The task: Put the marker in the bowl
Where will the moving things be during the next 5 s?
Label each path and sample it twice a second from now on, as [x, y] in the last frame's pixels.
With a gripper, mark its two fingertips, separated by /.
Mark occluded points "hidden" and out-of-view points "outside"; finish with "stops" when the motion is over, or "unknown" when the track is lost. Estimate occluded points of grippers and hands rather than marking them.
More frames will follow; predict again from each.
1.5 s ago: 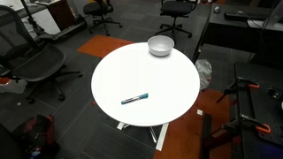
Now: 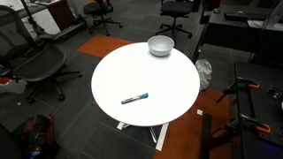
teal-capped marker: [135, 98] [135, 98] [135, 98] [135, 98] [135, 98] [135, 98] [135, 98] [135, 98] [135, 97] [132, 87] [131, 76]
gripper: [194, 12]/[203, 22] [176, 36]/[185, 51] [159, 55]/[167, 71] [145, 69]/[152, 85] [137, 80]/[144, 96] [133, 86]/[140, 101] [131, 89]/[138, 105] [131, 92]/[136, 105] [132, 97]/[134, 102] [130, 95]/[131, 98] [126, 76]/[127, 79]

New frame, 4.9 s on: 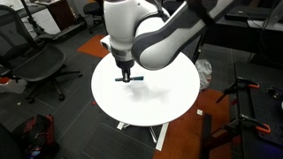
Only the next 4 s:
teal-capped marker: [130, 79] [137, 60] [144, 41] [155, 32] [164, 29] [166, 33] [163, 40] [160, 45] [159, 47]
gripper: [127, 79]/[127, 82] [129, 57]/[128, 60] [141, 40]/[139, 42] [154, 28]/[152, 30] [162, 24]/[159, 25] [166, 29]/[163, 30] [163, 34]/[160, 35] [163, 35]/[154, 37] [164, 31]/[151, 33]

